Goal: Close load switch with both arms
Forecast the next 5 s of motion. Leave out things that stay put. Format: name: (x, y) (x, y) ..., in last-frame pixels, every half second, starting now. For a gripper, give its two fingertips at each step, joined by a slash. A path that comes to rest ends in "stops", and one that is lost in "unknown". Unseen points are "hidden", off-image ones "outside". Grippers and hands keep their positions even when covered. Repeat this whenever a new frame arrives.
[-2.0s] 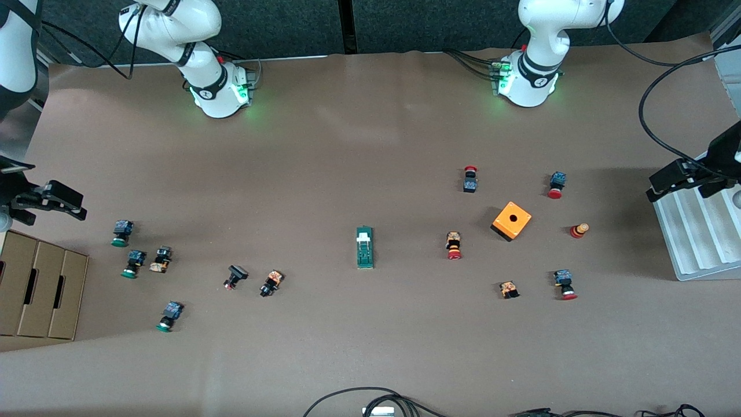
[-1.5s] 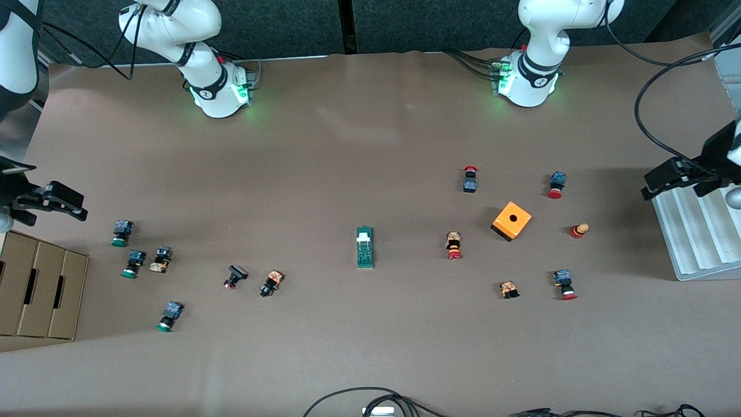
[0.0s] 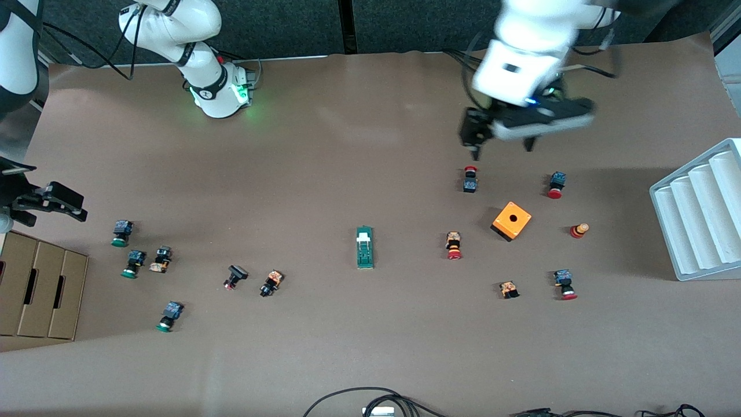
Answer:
robot's left gripper: (476, 158)/(525, 149) (409, 150)/(456, 143) (364, 146)/(405, 136) (338, 153)/(374, 145) (331, 171)/(366, 163) (328, 194)/(361, 189) (339, 212)/(369, 209) (345, 226)/(375, 223) (343, 228)/(373, 228) (348, 233)/(378, 232) (351, 238)/(380, 236)
robot's right gripper: (37, 222)/(84, 218) (36, 222)/(83, 218) (35, 222)/(82, 218) (33, 222)/(80, 218) (51, 227)/(96, 223) (79, 231)/(120, 225) (115, 237)/(155, 233) (223, 235)/(256, 246) (309, 235)/(329, 260) (334, 233)/(344, 265) (343, 233)/(352, 262)

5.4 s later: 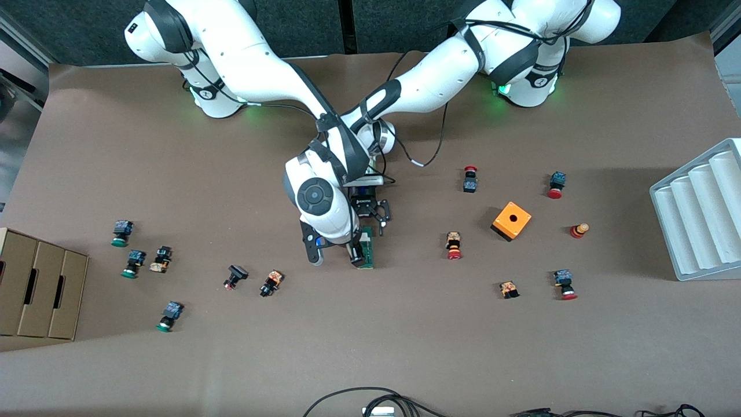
robot's right gripper: (354, 234)/(361, 258) (361, 230)/(367, 250) (366, 229)/(372, 247) (365, 232)/(371, 248) (364, 232)/(369, 247) (364, 233)/(368, 244) (363, 234)/(366, 245) (354, 246)/(356, 254) (358, 244)/(361, 252) stops

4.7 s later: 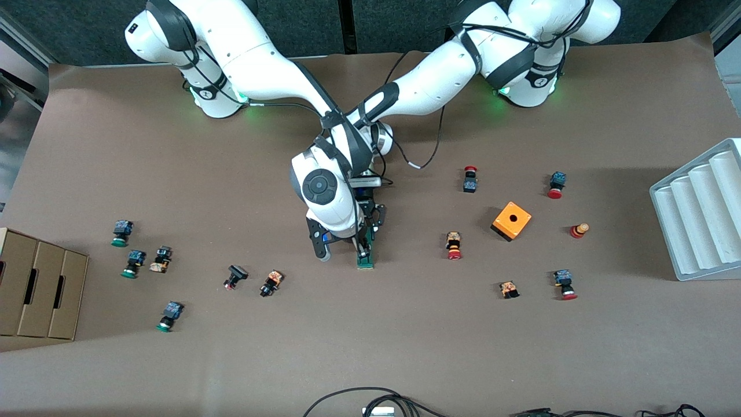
white load switch lever: (364, 246) (364, 248) (364, 253) (365, 258) (365, 260) stops
robot's right gripper: (364, 243)/(366, 248) (361, 248)/(363, 253) (361, 253)/(363, 259) (359, 260)/(361, 267) (359, 261)/(361, 268) (359, 262)/(361, 270) (359, 263)/(361, 271) (359, 264)/(361, 272) (355, 262)/(359, 278) (277, 254)/(294, 284) (150, 222)/(178, 239)

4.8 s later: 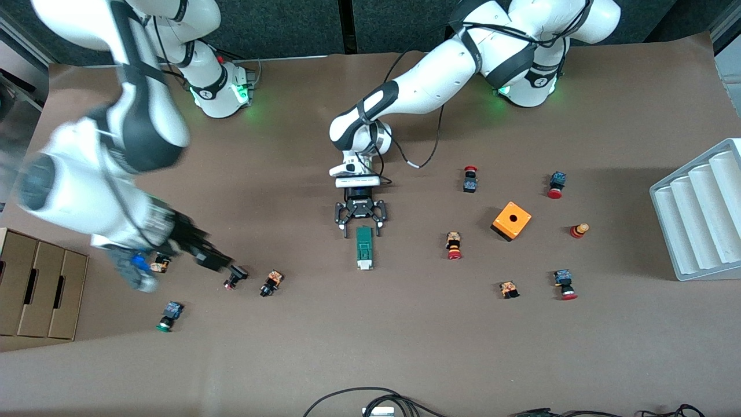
robot's left gripper: (348, 240)/(377, 238) (344, 230)/(375, 227) (339, 219)/(371, 214) (336, 199)/(370, 190) (334, 174)/(371, 166) (347, 170)/(388, 162) (387, 168)/(435, 161) (464, 185)/(518, 183) (535, 207)/(589, 207) (607, 221)/(659, 218) (669, 211)/(715, 200)
robot's right gripper: (207, 239)/(229, 262) (71, 200)/(106, 206) (53, 182)/(92, 185) (43, 180)/(82, 184) (31, 178)/(72, 183) (17, 177)/(58, 183) (17, 177)/(58, 183) (16, 177)/(57, 183) (12, 176)/(53, 182) (5, 174)/(45, 182) (5, 174)/(45, 181)

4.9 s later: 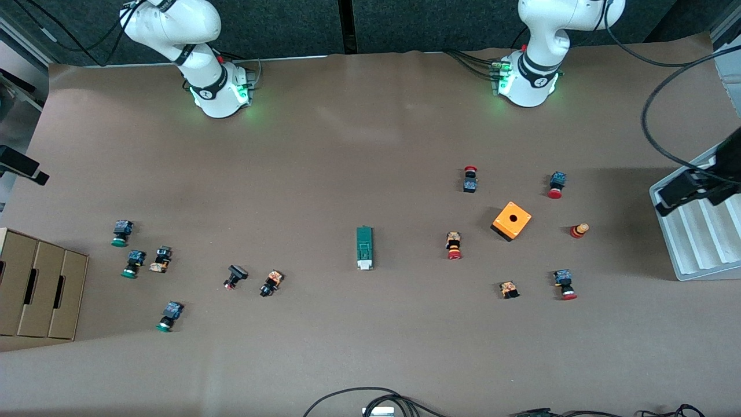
robot's left gripper: (662, 212)/(709, 201) (669, 212)/(718, 203) (615, 204)/(663, 198) (660, 207)/(707, 200) (656, 197)/(705, 191) (653, 192)/(701, 186) (653, 192)/(702, 186) (653, 193)/(701, 186) (648, 192)/(696, 186) (639, 191)/(687, 186) (638, 191)/(687, 186)

